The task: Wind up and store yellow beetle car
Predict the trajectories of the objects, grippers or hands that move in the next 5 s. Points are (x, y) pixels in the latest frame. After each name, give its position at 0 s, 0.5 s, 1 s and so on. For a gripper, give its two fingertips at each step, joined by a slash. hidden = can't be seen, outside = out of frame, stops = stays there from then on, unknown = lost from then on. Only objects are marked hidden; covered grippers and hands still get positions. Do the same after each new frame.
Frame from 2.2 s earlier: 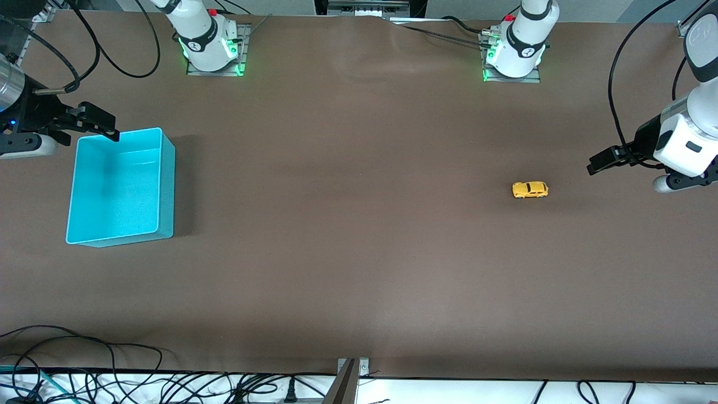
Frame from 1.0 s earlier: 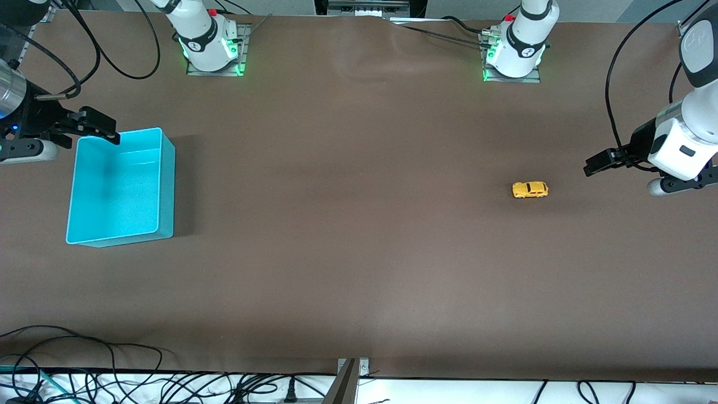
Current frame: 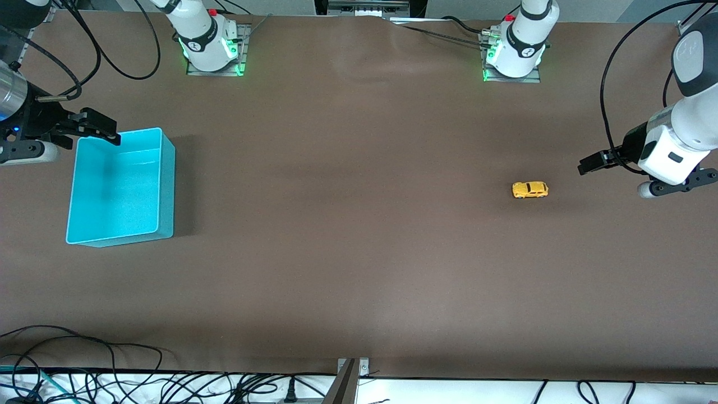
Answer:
robot's left gripper: (581, 170)/(617, 162) (578, 168)/(614, 158) (577, 168)/(611, 156) (564, 172)/(585, 144) (558, 194)/(559, 162) (544, 201)/(539, 172) (532, 202)/(527, 174) (526, 196)/(523, 181) (528, 198)/(525, 180) (528, 195)/(526, 183) (525, 200)/(522, 187)

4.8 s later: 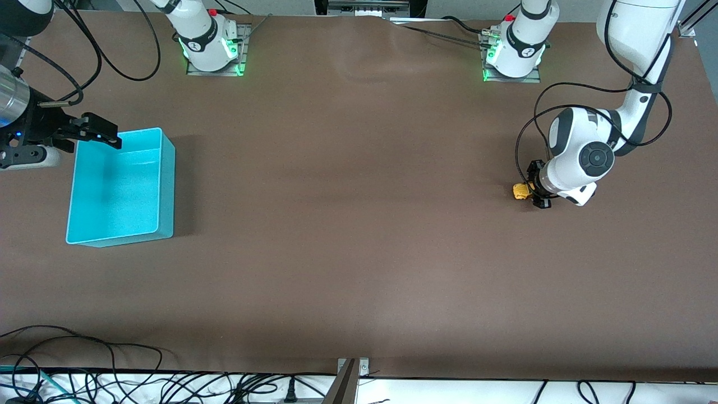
yellow beetle toy car: (531, 191) (518, 192) (505, 193) (513, 194) (542, 195) (567, 196) (588, 197) (597, 198) (597, 198) (596, 198) (577, 197)
robot's left gripper: (528, 197)/(526, 184) (507, 199)/(506, 187) (500, 198)/(499, 186) (508, 200)/(507, 187) (539, 201)/(538, 188) (564, 202)/(563, 190) (588, 203)/(586, 190) (596, 203)/(594, 190) (596, 203)/(595, 191) (596, 203)/(594, 191) (596, 211)/(594, 192)

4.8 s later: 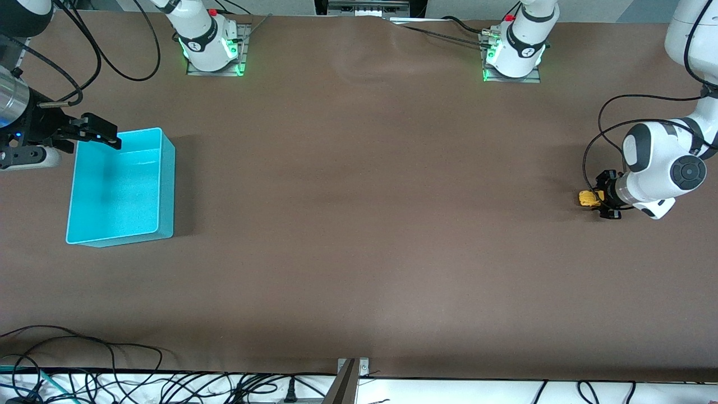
yellow beetle toy car: (596, 199) (534, 194) (369, 184) (237, 168) (211, 164) stops
robot's left gripper: (595, 209)/(593, 191) (599, 215)/(596, 190) (600, 212)/(598, 186) (613, 215)/(612, 187) (639, 221)/(644, 191) (656, 213)/(677, 182) (653, 208)/(684, 184) (658, 195)/(696, 179) (656, 193)/(696, 178) (633, 197)/(673, 183) (639, 197)/(680, 182)
robot's right gripper: (74, 148)/(117, 145) (74, 149)/(117, 145) (74, 149)/(117, 145) (73, 149)/(117, 145) (73, 149)/(116, 145) (79, 150)/(122, 145) (98, 162)/(139, 156) (139, 169)/(175, 157) (153, 171)/(179, 148) (177, 175)/(192, 146) (194, 176)/(199, 148)

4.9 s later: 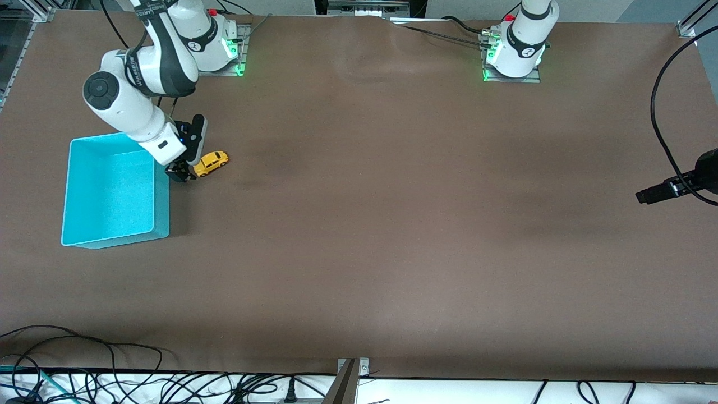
yellow beetle toy car: (211, 164) (211, 164) (211, 164) (211, 164) (211, 164) (208, 163) (199, 162) (174, 157) (137, 152) (110, 152) (107, 164)
robot's right gripper: (192, 177)/(198, 148) (200, 175)/(199, 149) (206, 175)/(201, 150) (211, 170)/(205, 147) (210, 170)/(204, 149) (210, 166)/(207, 155) (197, 167)/(194, 155) (184, 163)/(181, 149) (132, 160)/(129, 145) (112, 157)/(106, 145) (109, 167)/(102, 157)

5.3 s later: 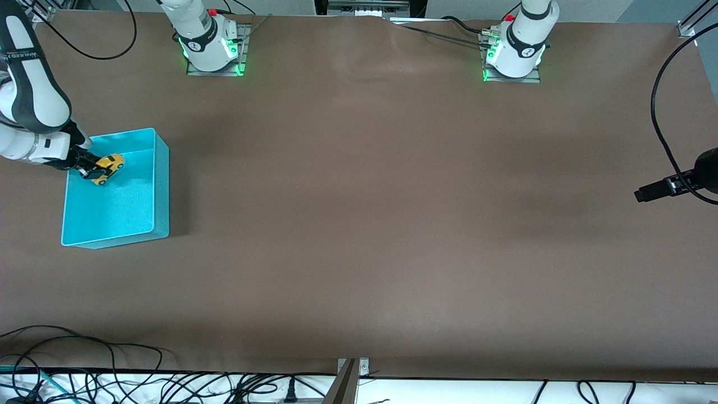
robot's right gripper: (109, 171)/(101, 161) (114, 175)/(107, 166) (111, 176)/(101, 161) (99, 186)/(85, 164) (89, 192)/(81, 164) (86, 179)/(85, 146) (82, 177)/(100, 142) (90, 179)/(122, 150) (97, 171)/(138, 155) (85, 149)/(131, 144) (86, 142)/(131, 137)

